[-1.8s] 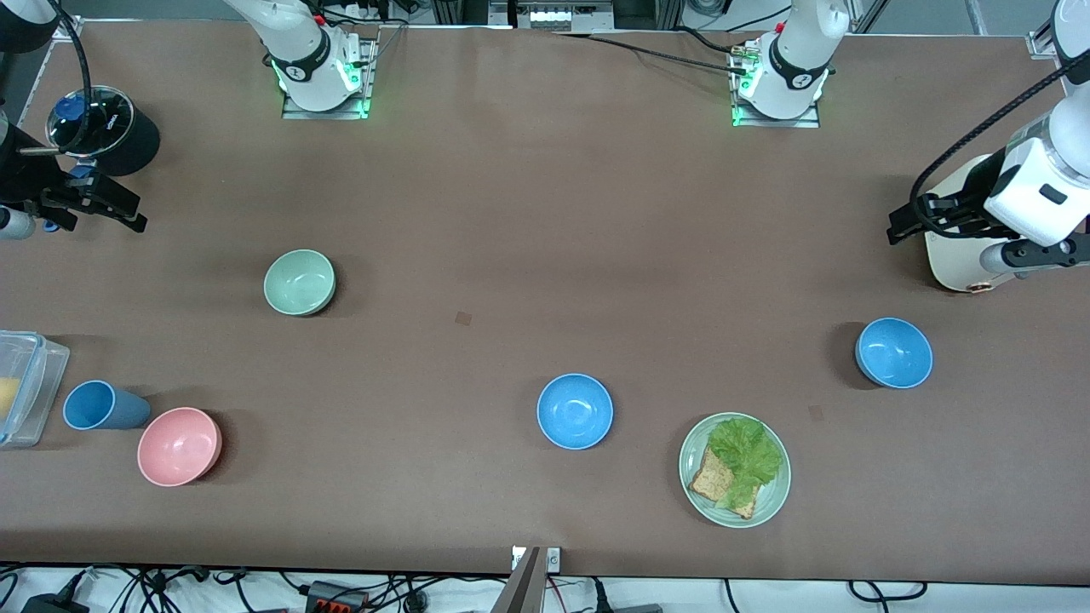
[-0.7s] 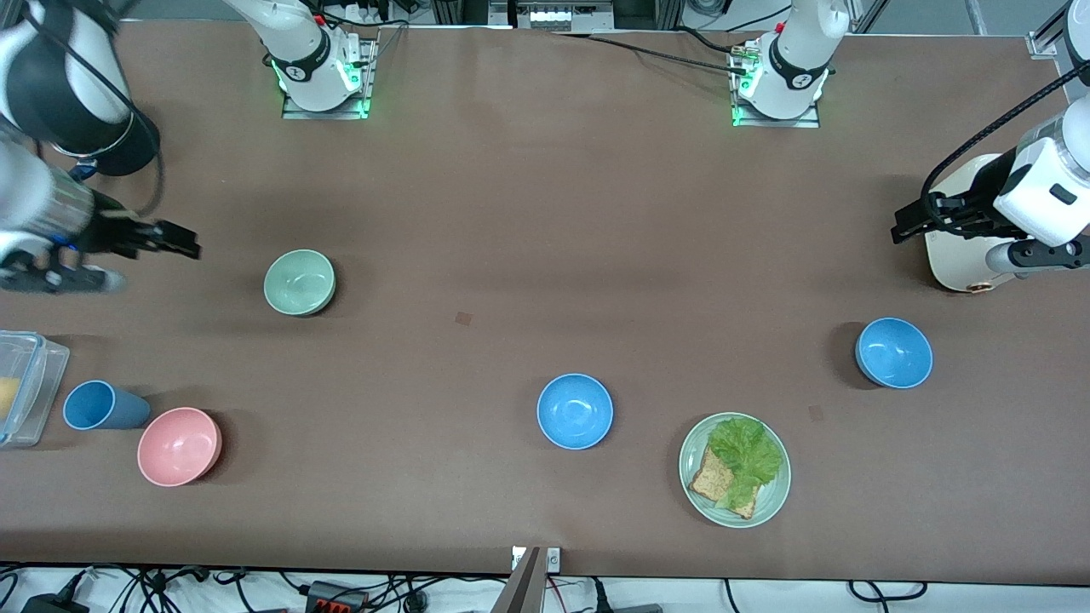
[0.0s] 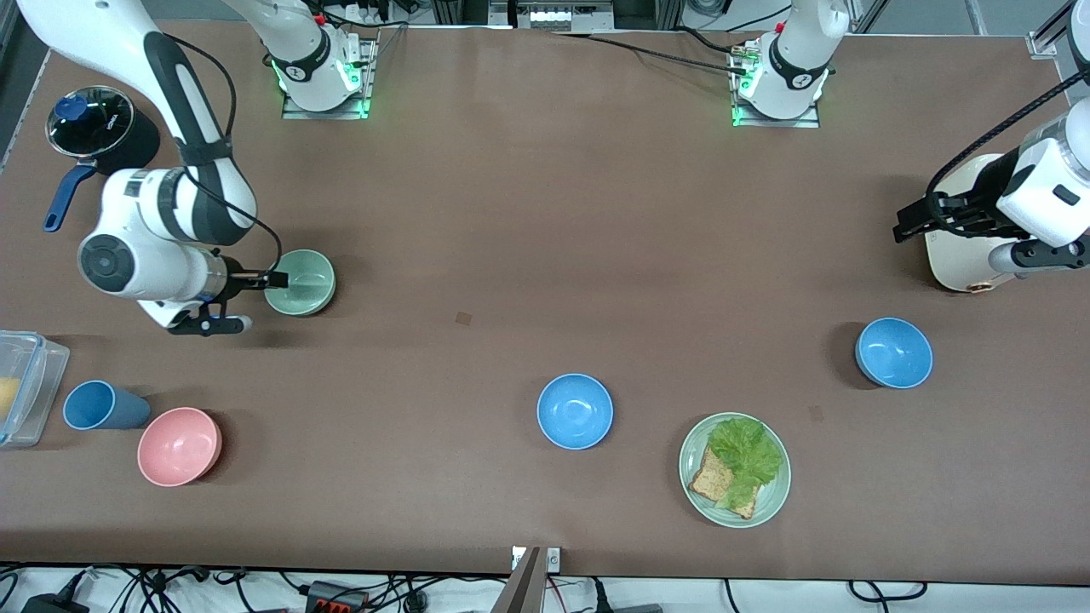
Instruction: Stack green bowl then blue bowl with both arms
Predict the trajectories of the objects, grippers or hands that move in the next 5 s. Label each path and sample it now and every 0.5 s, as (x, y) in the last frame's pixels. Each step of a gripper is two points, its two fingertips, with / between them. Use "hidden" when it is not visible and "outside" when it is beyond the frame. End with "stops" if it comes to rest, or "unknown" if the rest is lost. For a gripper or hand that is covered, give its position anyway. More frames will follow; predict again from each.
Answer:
green bowl: (300, 283) (300, 283) (309, 284) (399, 276) (506, 266) (556, 260) stops
blue bowl: (894, 352) (894, 352) (894, 352) (894, 352) (894, 352) (894, 352) (890, 352) (861, 332) (814, 286) (752, 273) (688, 250)
robot's left gripper: (898, 236)/(962, 232) (915, 241)/(975, 234) (922, 265)/(975, 252) (928, 340)/(971, 327) (916, 354)/(961, 344) (897, 347)/(939, 337) (896, 341)/(919, 336) (880, 329)/(882, 329) (846, 284)/(848, 284) (788, 270)/(791, 270) (724, 243)/(727, 243)
robot's right gripper: (237, 283)/(282, 282) (254, 279)/(283, 279) (272, 278)/(274, 278) (348, 290)/(350, 289) (487, 259)/(489, 259) (526, 259)/(529, 258) (506, 283)/(533, 282) (298, 317)/(356, 327) (186, 311)/(246, 322) (156, 315)/(216, 325) (114, 307)/(178, 311)

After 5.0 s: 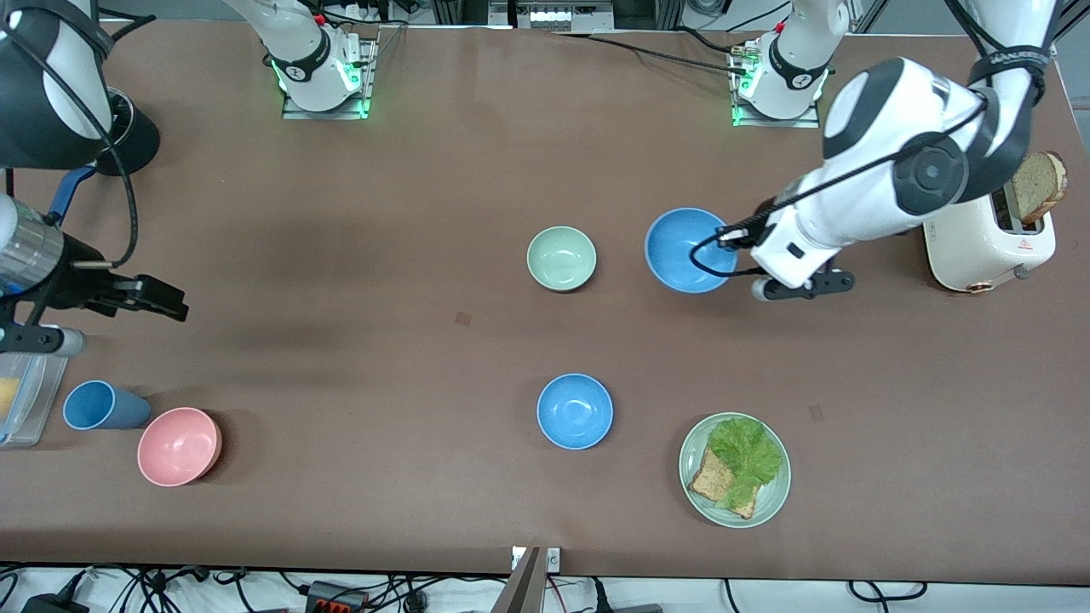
blue bowl: (690, 250) (651, 249) (612, 248) (574, 247) (569, 253) stops
robot's left gripper: (727, 244)/(730, 244) (663, 222)/(666, 221) (625, 230)/(627, 229) (607, 238)/(609, 237) (604, 246)/(607, 246) (600, 250)/(602, 249) (595, 246)/(598, 246) (589, 244)/(595, 242) (606, 254)/(623, 249) (673, 274)/(693, 268) (770, 299)/(792, 297)
robot's right gripper: (116, 308)/(180, 313) (62, 287)/(131, 288) (55, 270)/(124, 271) (87, 241)/(151, 242) (80, 224)/(146, 225) stops

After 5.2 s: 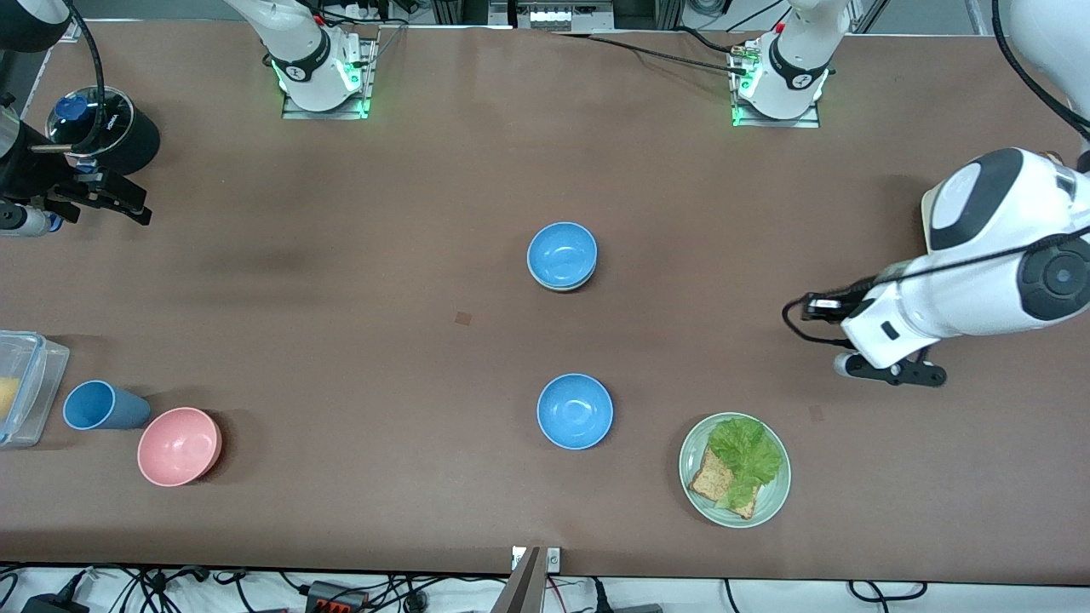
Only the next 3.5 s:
robot's left gripper: (803, 313)/(828, 316) (881, 332)/(915, 340) (946, 312)/(1003, 308) (967, 277)/(1034, 273) (951, 274)/(1015, 271) stops

